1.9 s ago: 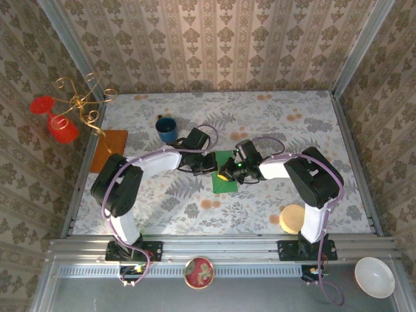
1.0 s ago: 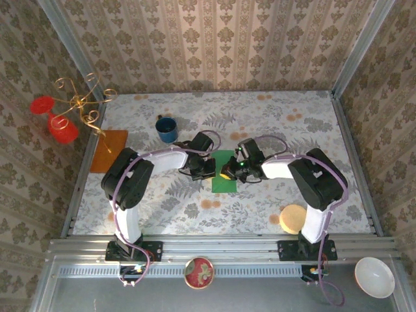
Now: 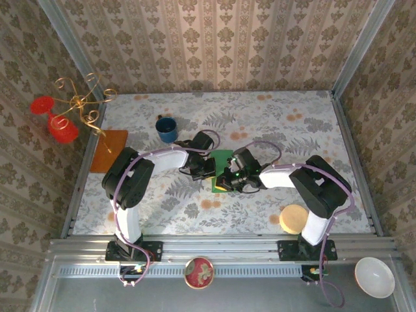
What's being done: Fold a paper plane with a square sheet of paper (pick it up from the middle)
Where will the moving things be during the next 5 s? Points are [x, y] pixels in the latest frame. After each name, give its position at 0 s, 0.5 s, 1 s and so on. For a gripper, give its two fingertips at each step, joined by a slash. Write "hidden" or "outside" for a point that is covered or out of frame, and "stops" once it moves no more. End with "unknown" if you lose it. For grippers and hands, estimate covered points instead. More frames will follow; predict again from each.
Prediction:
robot's left gripper: [212, 176]/[212, 176] [212, 176]/[212, 176] [212, 176]/[212, 176] [214, 175]/[214, 175] [211, 182]/[218, 181] [210, 188]/[218, 189] [211, 187]/[215, 187] [211, 188]/[214, 187] [210, 182]/[214, 182] [218, 185]/[220, 185] [217, 183]/[219, 183]
robot's right gripper: [216, 185]/[217, 185] [218, 179]/[219, 179] [223, 173]/[224, 174] [227, 175]/[227, 175] stops

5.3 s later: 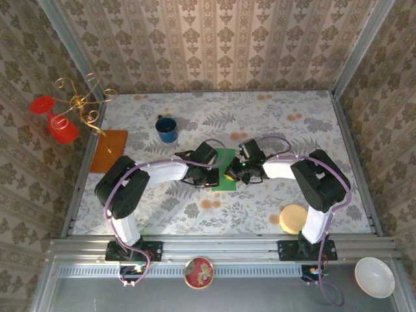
robot's left gripper: [216, 184]/[217, 184] [214, 184]/[214, 184] [214, 185]/[214, 185] [214, 185]/[214, 185] [216, 182]/[216, 182] [215, 186]/[216, 186] [207, 192]/[207, 192] [213, 182]/[213, 182] [213, 186]/[213, 186] stops
robot's right gripper: [227, 174]/[227, 174] [227, 174]/[227, 174] [224, 170]/[225, 170] [221, 179]/[221, 179] [220, 179]/[221, 179] [220, 179]/[221, 179] [220, 179]/[220, 179] [220, 179]/[220, 179] [220, 178]/[220, 178] [228, 168]/[229, 168] [233, 158]/[234, 158]

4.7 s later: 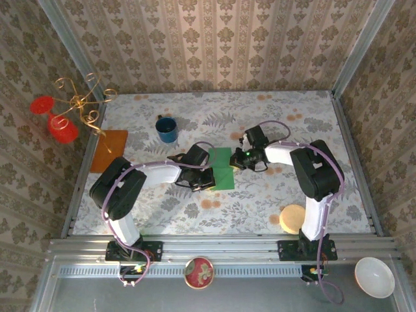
robot's left gripper: [213, 186]/[213, 186] [213, 186]/[213, 186] [213, 186]/[213, 186] [212, 186]/[212, 186] [212, 186]/[212, 186] [215, 179]/[216, 178] [217, 183]/[217, 183] [219, 180]/[219, 180] [211, 191]/[211, 191] [205, 182]/[206, 182] [209, 175]/[210, 174]
robot's right gripper: [231, 164]/[232, 164] [225, 172]/[225, 172] [218, 179]/[219, 180] [219, 178]/[220, 178] [234, 160]/[235, 160] [228, 169]/[228, 169] [222, 171]/[222, 171] [222, 172]/[223, 172] [222, 173]/[222, 173] [221, 171]/[222, 171] [226, 170]/[231, 173]

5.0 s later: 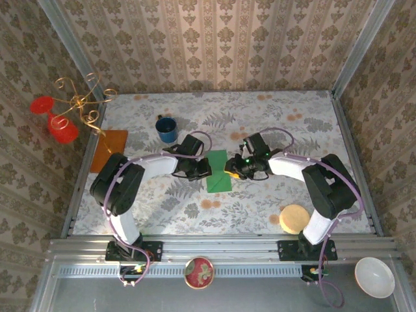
green paper sheet: [217, 172] [217, 172] [217, 172] [217, 171] [217, 170] [215, 161] [213, 150] [210, 139] [210, 139] [207, 144] [201, 153]
robot's left gripper: [209, 175]/[210, 174] [208, 176]/[209, 176] [209, 176]/[209, 176] [209, 176]/[209, 176] [206, 176]/[207, 175] [189, 165]/[197, 158] [200, 158]/[210, 151] [204, 151]/[209, 147] [204, 149]/[207, 147] [203, 151]/[203, 151] [193, 151]/[194, 151]
robot's right gripper: [226, 170]/[231, 173] [224, 173]/[229, 176] [222, 173]/[225, 176] [219, 173]/[223, 175] [219, 173]/[219, 173] [217, 154]/[218, 154] [213, 143]/[213, 143] [213, 143]/[213, 143] [214, 142]/[214, 142] [224, 140]/[227, 144] [246, 144]/[255, 148]

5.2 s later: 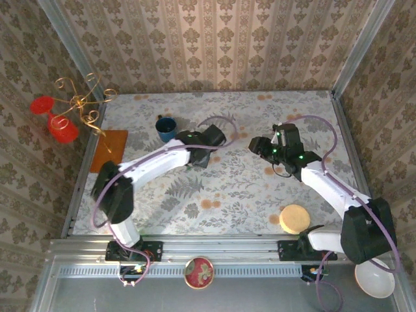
green paper sheet: [198, 156] [207, 163] [207, 167] [207, 167] [209, 168] [212, 169] stops
robot's left gripper: [192, 156]/[193, 156] [209, 168]/[213, 169] [201, 163]/[214, 161] [172, 172]/[190, 163] [179, 174]/[196, 166] [192, 183]/[204, 179] [196, 187]/[203, 183] [199, 189]/[205, 185] [201, 188]/[207, 185] [204, 180]/[209, 176] [205, 177]/[208, 175]
robot's right gripper: [252, 144]/[261, 149] [259, 150]/[268, 156] [244, 157]/[252, 160] [207, 176]/[213, 177] [215, 183]/[221, 183] [217, 170]/[223, 171] [220, 175]/[225, 176] stops

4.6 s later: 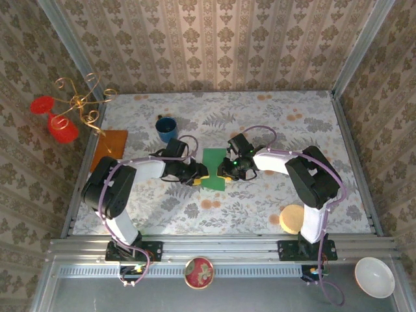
green paper sheet: [214, 169] [213, 167] [213, 166] [212, 164] [212, 164] [211, 164] [211, 165] [209, 167] [207, 174] [206, 178] [207, 179]
robot's left gripper: [204, 180]/[209, 176] [205, 177]/[207, 175] [205, 175]/[205, 175] [205, 169]/[205, 169] [205, 170]/[205, 170] [205, 170]/[205, 170] [205, 172]/[205, 172] [200, 173]/[203, 170] [199, 169]/[205, 166] [206, 175]/[208, 174] [206, 176]/[208, 175]
robot's right gripper: [220, 175]/[225, 176] [219, 174]/[225, 176] [220, 166]/[230, 166] [211, 182]/[220, 172] [206, 184]/[212, 174] [209, 181]/[212, 176] [209, 180]/[211, 176] [210, 179]/[210, 178] [208, 190]/[209, 190] [209, 192]/[209, 191] [214, 188]/[214, 188]

